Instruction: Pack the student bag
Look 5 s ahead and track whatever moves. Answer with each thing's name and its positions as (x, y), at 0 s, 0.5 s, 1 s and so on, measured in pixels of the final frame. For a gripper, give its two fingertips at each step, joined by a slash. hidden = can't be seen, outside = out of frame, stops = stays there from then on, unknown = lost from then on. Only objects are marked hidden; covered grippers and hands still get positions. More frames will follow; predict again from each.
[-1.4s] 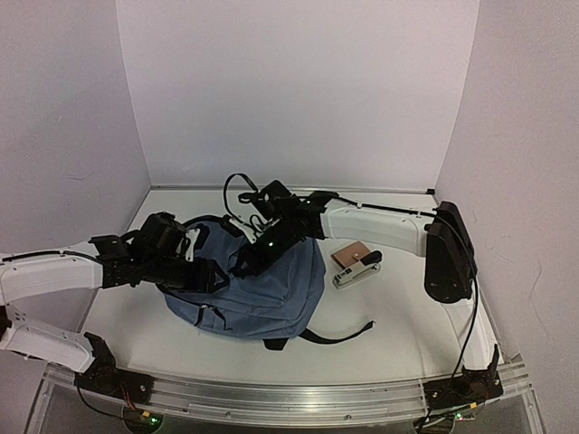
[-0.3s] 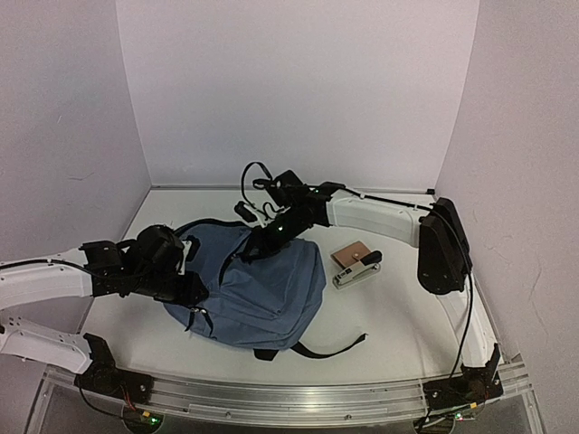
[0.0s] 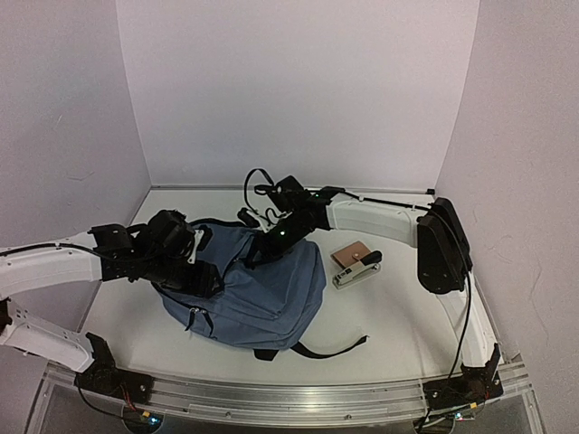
robot's left gripper: (202, 285)/(222, 288) (220, 282)/(222, 282) (222, 282)/(223, 282) (247, 291)/(248, 291) (232, 274)/(255, 273) (212, 268)/(232, 261) (239, 262)/(255, 258) (228, 271)/(239, 267) (227, 274)/(237, 270) (227, 277)/(235, 274) (229, 280)/(237, 276)
robot's right gripper: (244, 270)/(244, 270) (244, 263)/(244, 263) (256, 239)/(256, 239) (250, 231)/(250, 231) (243, 230)/(254, 228) (257, 214)/(272, 213) (253, 251)/(268, 252) (248, 260)/(263, 259) (240, 273)/(258, 268) (264, 265)/(264, 265) (240, 272)/(258, 264)

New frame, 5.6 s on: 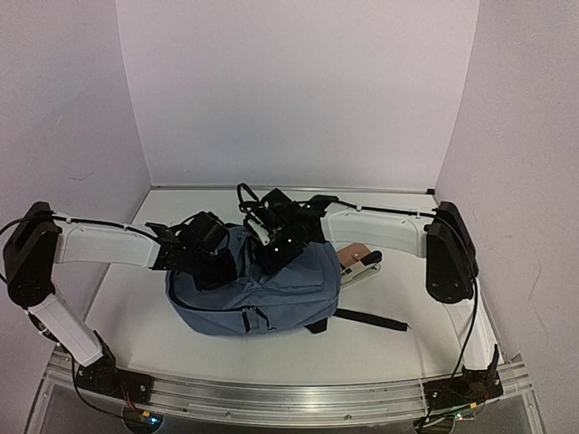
blue backpack: (253, 279) (274, 271) stops
grey and black stapler: (357, 270) (376, 262) (377, 262) (377, 262) (377, 262) (377, 262) (381, 261) (389, 259) (397, 260) (401, 281) (356, 314)
tan leather wallet: (353, 256) (363, 251) (364, 250) (364, 250) (364, 250) (364, 250) (364, 250) stops
robot's left gripper: (229, 279)/(234, 277) (237, 273)/(237, 273) (227, 277)/(227, 277) (224, 276)/(226, 275) (216, 265)/(249, 258) (218, 255)/(252, 249) (215, 253)/(250, 247) (214, 249)/(249, 243) (219, 246)/(254, 239) (208, 241)/(242, 229) (185, 247)/(216, 229)
robot's right gripper: (260, 273)/(260, 273) (292, 252)/(292, 252) (290, 238)/(290, 238) (295, 239)/(308, 240) (340, 218)/(357, 209) (378, 254)/(380, 239) (380, 266)/(379, 250) (380, 272)/(379, 260) (401, 264)/(401, 257) (403, 272)/(403, 268) (365, 312)/(364, 306)

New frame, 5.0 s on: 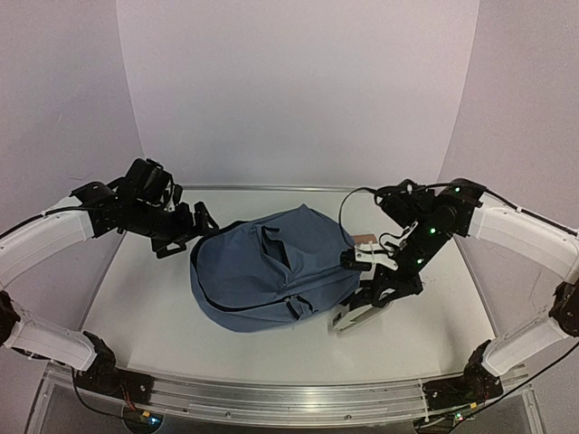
grey and black stapler: (360, 312) (296, 347) (284, 354) (283, 354) (283, 354) (283, 354) (282, 353) (289, 352) (272, 256) (233, 240) (226, 238)
robot's left gripper: (186, 247)/(217, 229) (171, 254)/(204, 236) (174, 259)/(209, 249) (227, 282)/(262, 295) (275, 338)/(298, 365) (281, 346)/(295, 371) (282, 351)/(289, 365) (292, 348)/(297, 359) (279, 254)/(289, 255) (234, 237)/(244, 230) (223, 235)/(232, 227)
robot's right gripper: (370, 308)/(368, 302) (315, 358)/(312, 351) (314, 366)/(306, 342) (324, 284)/(332, 251) (350, 240)/(373, 227) (355, 237)/(378, 225) (358, 238)/(381, 225) (352, 229)/(376, 219) (327, 204)/(351, 201) (283, 233)/(304, 225) (268, 251)/(287, 238)

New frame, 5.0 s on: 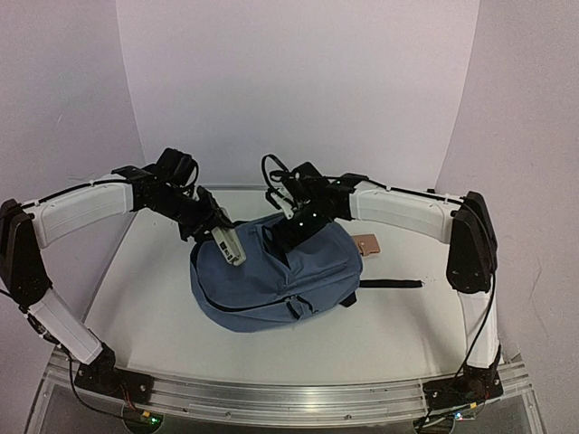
blue backpack: (275, 269) (275, 269) (275, 269) (275, 269) (276, 269) (277, 269) (283, 270) (291, 271) stops
grey and black stapler: (226, 238) (229, 235) (246, 232) (264, 232) (279, 245) (287, 249) (294, 249) (302, 249) stops
tan leather wallet: (363, 245) (363, 245) (363, 245) (363, 245) (363, 245) (363, 245) (367, 244) (373, 243) stops
robot's left gripper: (223, 235)/(232, 227) (223, 233)/(231, 224) (236, 218)/(242, 209) (269, 231)/(275, 223) (281, 245)/(285, 236) (290, 248)/(294, 239) (294, 249)/(298, 240) (309, 250)/(313, 241) (301, 250)/(308, 243) (310, 251)/(316, 244) (303, 256)/(312, 247)
robot's right gripper: (268, 252)/(287, 239) (278, 249)/(280, 247) (274, 242)/(274, 242) (276, 238)/(276, 238) (280, 236)/(280, 236) (282, 237)/(282, 237) (288, 234)/(288, 234) (295, 239)/(295, 239) stops

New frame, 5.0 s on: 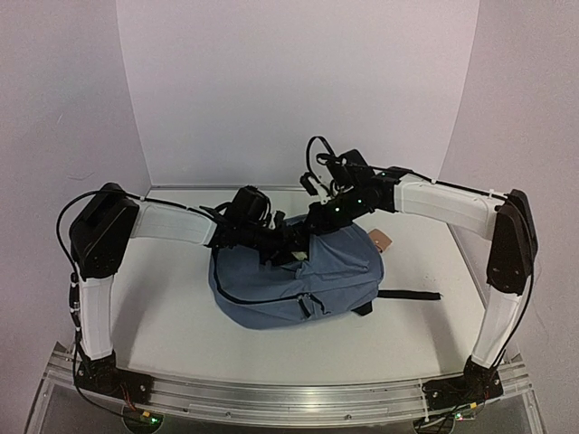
robot's left gripper: (300, 258)/(310, 249) (291, 267)/(302, 258) (287, 263)/(294, 257) (288, 262)/(290, 260) (292, 257)/(292, 257) (288, 256)/(293, 251) (273, 260)/(280, 254) (288, 248)/(292, 244) (297, 246)/(301, 242) (309, 259)/(313, 255) (311, 256)/(317, 247)
robot's right gripper: (298, 235)/(298, 235) (299, 234)/(304, 233) (289, 222)/(301, 218) (284, 239)/(292, 234) (288, 232)/(288, 232) (284, 233)/(284, 233) stops

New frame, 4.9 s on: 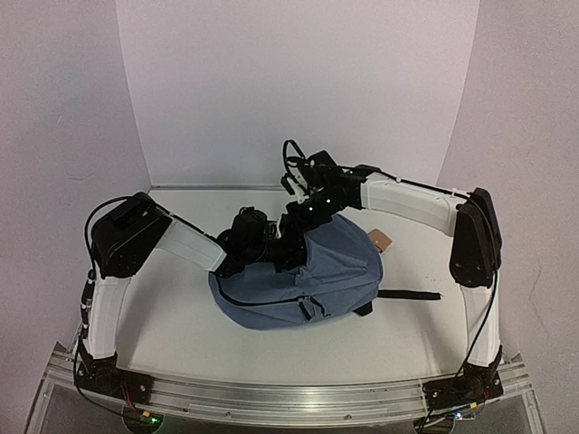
tan leather wallet: (375, 242) (375, 242) (375, 242) (375, 242) (375, 242) (371, 242) (390, 209) (380, 189) (336, 198) (306, 222) (280, 228)
robot's left gripper: (315, 254)/(320, 248) (279, 254)/(296, 241) (246, 255)/(277, 238) (241, 251)/(273, 234) (241, 245)/(274, 229) (239, 248)/(272, 231) (232, 244)/(264, 228) (244, 223)/(274, 210) (271, 222)/(293, 216) (292, 224)/(303, 226) (296, 231)/(298, 231)
robot's right gripper: (281, 234)/(281, 234) (276, 228)/(295, 224) (352, 180)/(378, 183) (381, 222)/(397, 228) (377, 235)/(387, 241) (379, 235)/(379, 235) (394, 206)/(394, 206) (403, 168)/(403, 168) (346, 183)/(346, 183) (321, 209)/(321, 209) (324, 205)/(324, 205)

